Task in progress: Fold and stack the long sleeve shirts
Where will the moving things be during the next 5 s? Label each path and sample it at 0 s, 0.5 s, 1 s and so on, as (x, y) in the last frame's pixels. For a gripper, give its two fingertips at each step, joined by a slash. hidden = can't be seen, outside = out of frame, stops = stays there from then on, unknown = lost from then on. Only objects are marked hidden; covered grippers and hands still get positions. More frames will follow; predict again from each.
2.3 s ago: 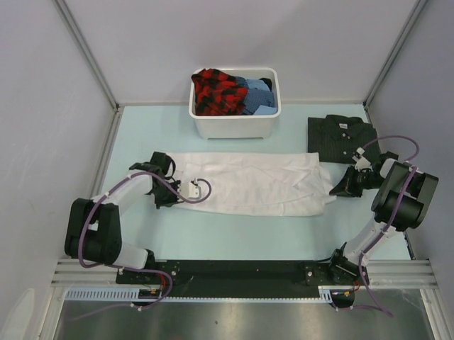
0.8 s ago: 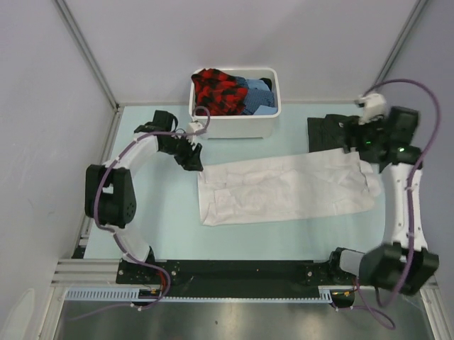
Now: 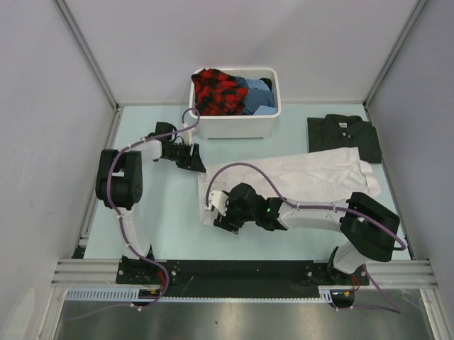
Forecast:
white long sleeve shirt: (289, 187) (289, 187) (291, 187) (295, 186) (299, 186) (307, 185) (314, 185) stops
robot's left gripper: (199, 169)/(206, 171) (196, 167)/(205, 169) (200, 169)/(203, 170) (205, 169)/(205, 169) (228, 151)/(228, 151) (265, 152)/(265, 152) (293, 161)/(293, 161) (303, 173)/(305, 174) (256, 138)/(264, 143) (257, 159)/(263, 163) (255, 171)/(263, 175)
robot's right gripper: (222, 226)/(225, 209) (211, 232)/(213, 215) (211, 224)/(212, 221) (212, 213)/(212, 213) (230, 202)/(230, 202) (271, 196)/(271, 196) (297, 193)/(297, 193) (308, 207)/(308, 207) (319, 190)/(338, 182) (350, 193)/(371, 196) (354, 189)/(375, 191)

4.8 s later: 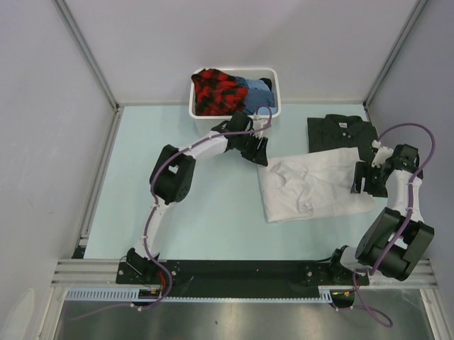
white long sleeve shirt: (316, 186) (316, 186) (316, 186) (299, 196) (280, 207) (274, 210) (268, 208) (255, 204) (250, 202) (250, 200) (251, 194)
robot's left gripper: (261, 161)/(267, 165) (250, 165)/(256, 175) (260, 177)/(255, 191) (261, 184)/(261, 184) (230, 233)/(221, 245) (232, 191)/(233, 201) (230, 201)/(230, 201) (215, 215)/(215, 215) (214, 184)/(220, 185) (221, 176)/(225, 176) (214, 175)/(220, 173)
robot's right gripper: (352, 191)/(372, 194) (352, 189)/(372, 190) (357, 195)/(376, 197) (361, 195)/(381, 197) (338, 193)/(353, 193) (329, 197)/(334, 198) (319, 191)/(319, 191) (287, 166)/(287, 166) (294, 158)/(301, 159) (283, 170)/(283, 170) (276, 160)/(278, 161)

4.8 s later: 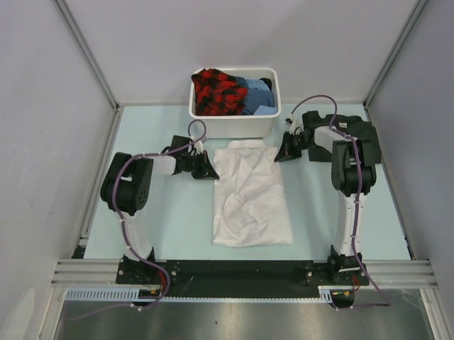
robot's left gripper: (218, 177)/(218, 177) (210, 179)/(215, 180) (228, 191)/(234, 196) (220, 195)/(220, 195) (203, 181)/(215, 183) (187, 176)/(204, 178) (186, 176)/(202, 181) (216, 188)/(221, 193) (220, 201)/(226, 202) (221, 211)/(221, 211) (214, 210)/(216, 210)
robot's right gripper: (276, 161)/(276, 161) (296, 158)/(302, 158) (278, 197)/(281, 196) (279, 201)/(281, 200) (266, 194)/(274, 185) (241, 228)/(241, 204) (248, 195)/(259, 174) (278, 178)/(289, 174) (286, 198)/(291, 199) (278, 202)/(280, 202) (277, 201)/(281, 202)

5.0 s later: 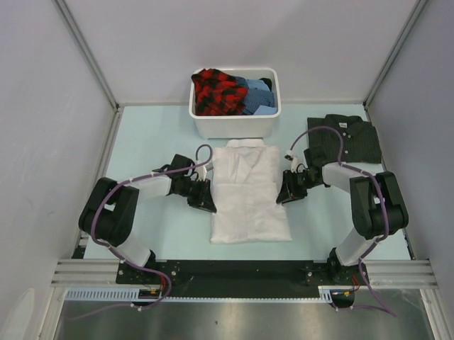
white long sleeve shirt: (249, 192) (249, 192) (249, 192) (249, 192) (249, 192) (249, 192) (250, 193) (250, 193) (249, 193) (247, 200) (247, 213)
robot's left gripper: (214, 210)/(216, 210) (206, 170)/(218, 182) (230, 225)/(237, 227) (238, 240)/(245, 237) (225, 236)/(234, 232) (228, 235)/(238, 233) (234, 213)/(240, 239) (242, 236)/(239, 250) (247, 241)/(246, 244) (249, 252)/(249, 252) (246, 264)/(246, 264)
robot's right gripper: (277, 201)/(281, 202) (278, 169)/(293, 158) (254, 233)/(261, 233) (247, 235)/(257, 242) (257, 228)/(268, 240) (265, 216)/(275, 232) (259, 194)/(267, 195) (251, 203)/(253, 203) (251, 206)/(252, 206) (250, 216)/(251, 216) (245, 200)/(247, 200)

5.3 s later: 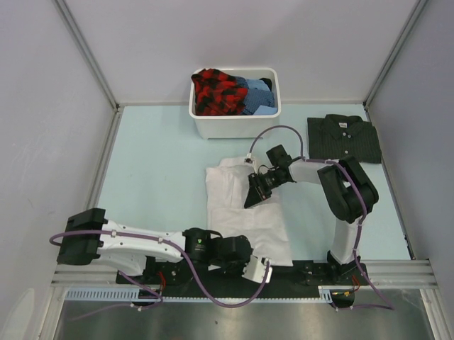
white long sleeve shirt: (247, 213) (247, 213) (247, 202) (245, 196) stops
white bin of clothes: (235, 103) (235, 103) (235, 103) (235, 103) (242, 105) (247, 107) (237, 106) (231, 105) stops
robot's left gripper: (246, 263)/(246, 263) (246, 262)/(246, 262) (250, 222)/(250, 222) (238, 198)/(238, 198) (242, 197)/(242, 198) (233, 177)/(236, 189) (230, 154)/(238, 164) (231, 136)/(239, 144) (222, 152)/(229, 162) (205, 194)/(212, 204) (205, 198)/(212, 206)
robot's right gripper: (245, 207)/(246, 206) (244, 208)/(245, 208) (245, 213)/(245, 213) (243, 208)/(244, 208) (246, 181)/(251, 181) (267, 173)/(275, 177) (256, 185)/(261, 187) (262, 177)/(265, 180) (275, 171)/(279, 171) (277, 194)/(284, 190) (275, 192)/(282, 187)

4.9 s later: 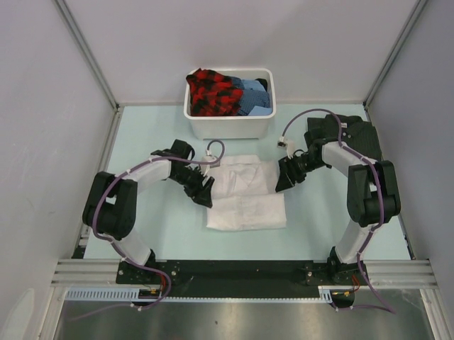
white long sleeve shirt: (245, 193) (244, 191) (244, 190) (243, 180) (243, 170) (243, 163) stops
robot's left gripper: (205, 197)/(212, 206) (209, 200)/(211, 202) (208, 190)/(208, 190) (207, 165)/(207, 165) (208, 152)/(208, 152) (208, 143)/(208, 143) (210, 137)/(210, 137) (202, 140)/(206, 140) (202, 164)/(210, 160) (209, 159)/(214, 156) (207, 158)/(213, 153)
robot's right gripper: (276, 190)/(281, 187) (276, 196)/(280, 194) (275, 184)/(275, 184) (272, 160)/(272, 160) (273, 149)/(273, 149) (271, 140)/(271, 140) (271, 138)/(271, 138) (269, 139)/(269, 139) (266, 142)/(266, 142) stops

